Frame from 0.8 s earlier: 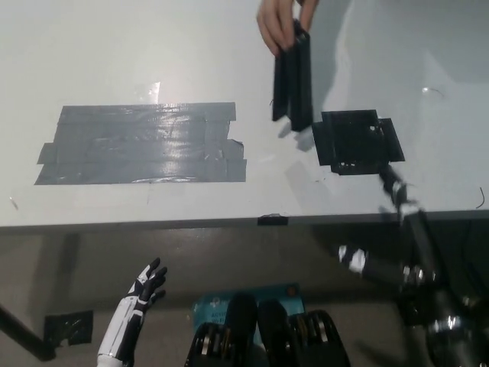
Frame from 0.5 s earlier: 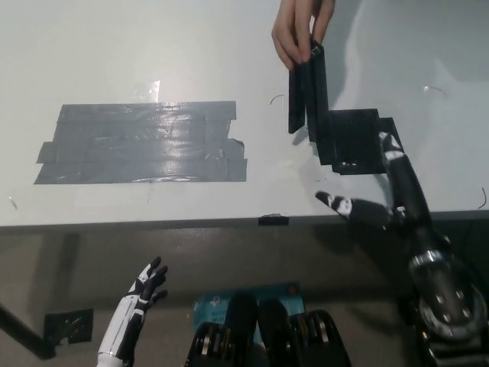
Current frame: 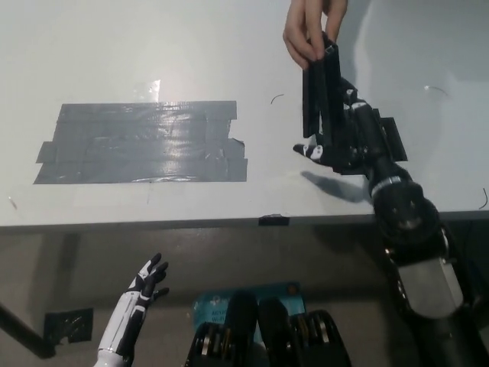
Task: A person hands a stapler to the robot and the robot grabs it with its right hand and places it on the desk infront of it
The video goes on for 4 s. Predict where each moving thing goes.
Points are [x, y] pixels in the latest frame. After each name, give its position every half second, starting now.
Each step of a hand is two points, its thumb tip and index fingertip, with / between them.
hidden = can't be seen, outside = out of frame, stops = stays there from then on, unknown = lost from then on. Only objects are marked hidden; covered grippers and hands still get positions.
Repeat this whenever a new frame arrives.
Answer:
black stapler: [322, 92] [320, 92] [318, 97] [309, 107] [300, 128] [302, 138] [301, 151] stops
left white and black robot hand: [168, 290]/[160, 254] [168, 281]/[159, 254] [168, 276]/[160, 254] [169, 275]/[163, 254] [171, 274]/[168, 253] [175, 274]/[170, 252] [178, 269]/[173, 248] [179, 271]/[175, 250] [174, 270]/[171, 249]
right black robot hand: [294, 148]/[341, 79] [294, 127]/[335, 84] [295, 115]/[333, 88] [291, 121]/[324, 91] [293, 149]/[311, 112] [297, 160]/[303, 112] [303, 182]/[299, 116] [317, 110]/[332, 24] [339, 68]/[413, 0]
human hand: [330, 43]/[319, 58] [323, 47]/[312, 62] [322, 50]/[307, 63] [328, 53]/[306, 59] outside outside outside outside outside

